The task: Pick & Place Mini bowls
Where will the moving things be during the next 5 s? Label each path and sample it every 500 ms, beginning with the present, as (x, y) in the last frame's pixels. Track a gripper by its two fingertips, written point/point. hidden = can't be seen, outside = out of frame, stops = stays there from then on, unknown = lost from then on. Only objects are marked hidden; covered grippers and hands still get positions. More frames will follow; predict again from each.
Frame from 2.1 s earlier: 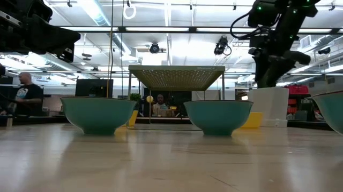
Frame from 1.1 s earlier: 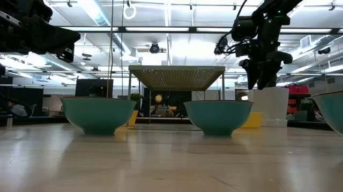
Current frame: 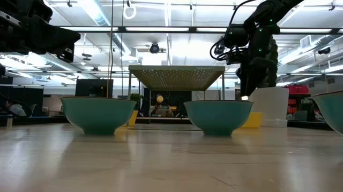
small yellow bowl: (244, 119) (244, 119) (244, 119) (244, 119) (244, 119) (244, 119) (244, 119) (244, 119) (245, 119) (247, 118) (245, 111)
robot's right gripper: (243, 95)/(239, 96) (245, 97)/(240, 98) (250, 106)/(245, 106) (248, 113)/(243, 112) (246, 116)/(241, 114) (245, 115)/(242, 115) (246, 115)/(243, 115) (246, 115)/(245, 115) (246, 115)/(246, 115) (247, 115)/(247, 115) (247, 103)/(247, 103)

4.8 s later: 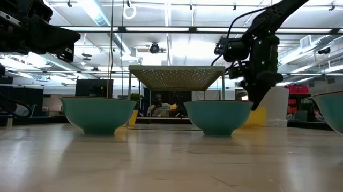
small yellow bowl: (248, 117) (245, 100) (237, 76) (231, 64) (224, 54) (211, 46) (198, 43) (188, 42) (181, 48) (180, 59) (180, 62)
robot's right gripper: (249, 109)/(249, 109) (247, 93)/(247, 93) (238, 67)/(238, 67) (239, 46)/(239, 46) (236, 49)/(236, 49) (222, 40)/(222, 40) (208, 40)/(208, 40) (199, 33)/(199, 33) (190, 46)/(190, 46) (189, 55)/(189, 55) (188, 57)/(188, 57)

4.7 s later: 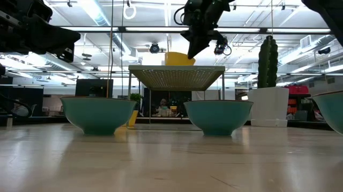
small yellow bowl: (180, 62) (180, 62) (180, 63) (180, 64) (180, 64) (181, 68) (180, 69) hidden hidden hidden hidden
robot's right gripper: (188, 57)/(188, 57) (188, 58)/(188, 58) (187, 58)/(187, 58) (188, 58)/(188, 58) (188, 58)/(188, 58) (189, 63)/(189, 63) (187, 62)/(187, 62) (186, 61)/(185, 61) (187, 59)/(186, 58) (192, 46)/(192, 46) (197, 35)/(197, 35)

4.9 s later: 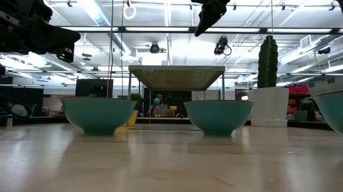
robot's right gripper: (196, 35)/(195, 35) (204, 29)/(203, 29) (231, 30)/(229, 31) (249, 17)/(246, 18) outside outside outside outside outside/(247, 1) (259, 13)/(234, 15) (253, 50)/(228, 50)

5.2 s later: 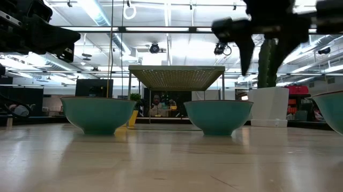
robot's right gripper: (268, 76)/(243, 75) (285, 74)/(258, 74) (304, 62)/(273, 62) (289, 49)/(263, 48) (282, 49)/(257, 47) (279, 66)/(255, 63) (264, 90)/(242, 84) (260, 93)/(238, 85) (261, 105)/(238, 97) (255, 104)/(242, 99) (252, 103)/(245, 100)

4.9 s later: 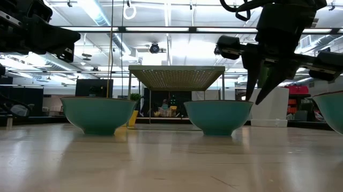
teal bowl: (218, 117) (218, 117) (218, 117) (218, 117) (218, 117) (216, 117) (215, 117) (215, 117) (215, 116) (218, 110) (217, 100)
robot's right gripper: (253, 103)/(244, 100) (251, 102)/(247, 101) (251, 103)/(250, 103) (251, 103)/(250, 103) (255, 105)/(245, 101) (247, 103)/(234, 98) (250, 111)/(236, 106) (246, 110)/(242, 108) (244, 109)/(243, 108) (249, 101)/(249, 101) (246, 69)/(246, 69)

